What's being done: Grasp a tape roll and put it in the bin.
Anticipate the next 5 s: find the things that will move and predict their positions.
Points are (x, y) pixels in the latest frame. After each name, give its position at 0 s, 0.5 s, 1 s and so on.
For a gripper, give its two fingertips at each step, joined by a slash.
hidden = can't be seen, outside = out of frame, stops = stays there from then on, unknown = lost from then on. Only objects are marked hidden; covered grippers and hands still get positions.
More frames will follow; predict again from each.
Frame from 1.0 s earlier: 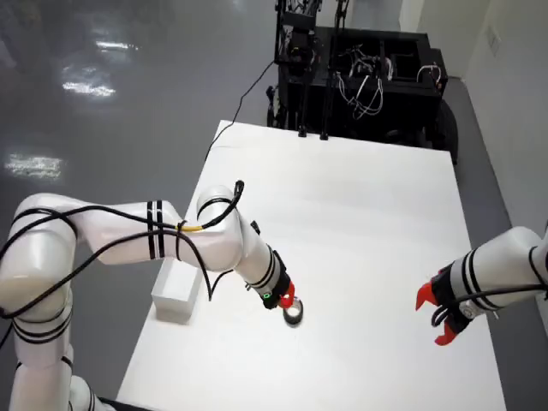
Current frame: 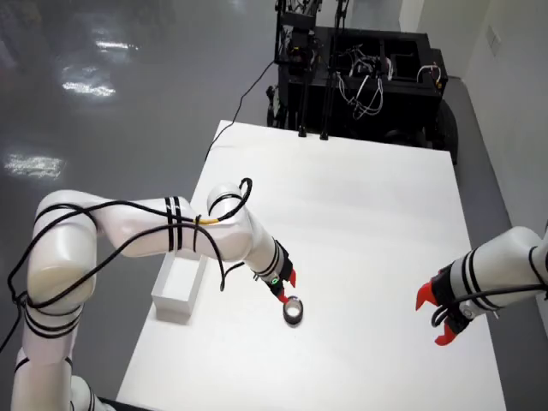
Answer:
black tape roll: (293, 312) (293, 312) (293, 312) (293, 312) (293, 312) (361, 311) (371, 315) stops
gripper: (295, 279)/(282, 300) (305, 287)/(295, 307) (300, 290)/(291, 309) (290, 301)/(281, 319) (292, 307)/(284, 323) (290, 298)/(282, 314) (302, 283)/(293, 300) (342, 301)/(333, 318) (363, 320)/(363, 320) (366, 325)/(366, 325) (368, 317)/(368, 317)

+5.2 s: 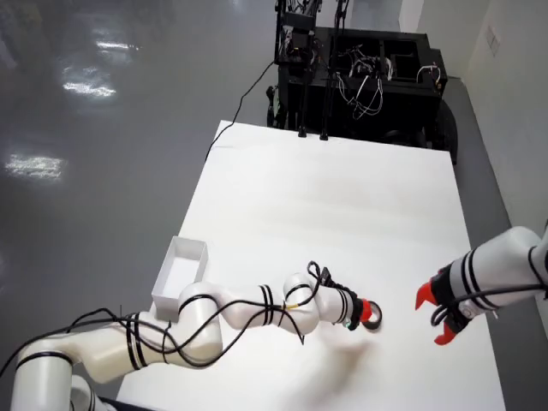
gripper: (369, 318)/(369, 318) (372, 320)/(372, 320) (371, 316)/(371, 316) (368, 324)/(368, 324) (365, 326)/(365, 326) (365, 320)/(365, 320) (367, 320)/(367, 320) (363, 328)/(363, 329) (355, 337)/(355, 337) (359, 322)/(359, 322) (349, 310)/(349, 310)

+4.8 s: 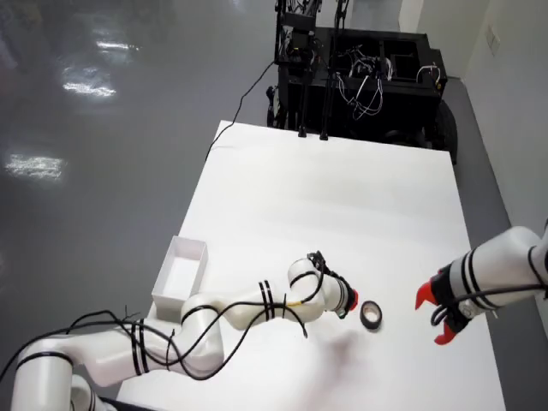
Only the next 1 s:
gripper: (355, 307)/(355, 307) (342, 324)/(342, 324) (312, 317)/(312, 317)

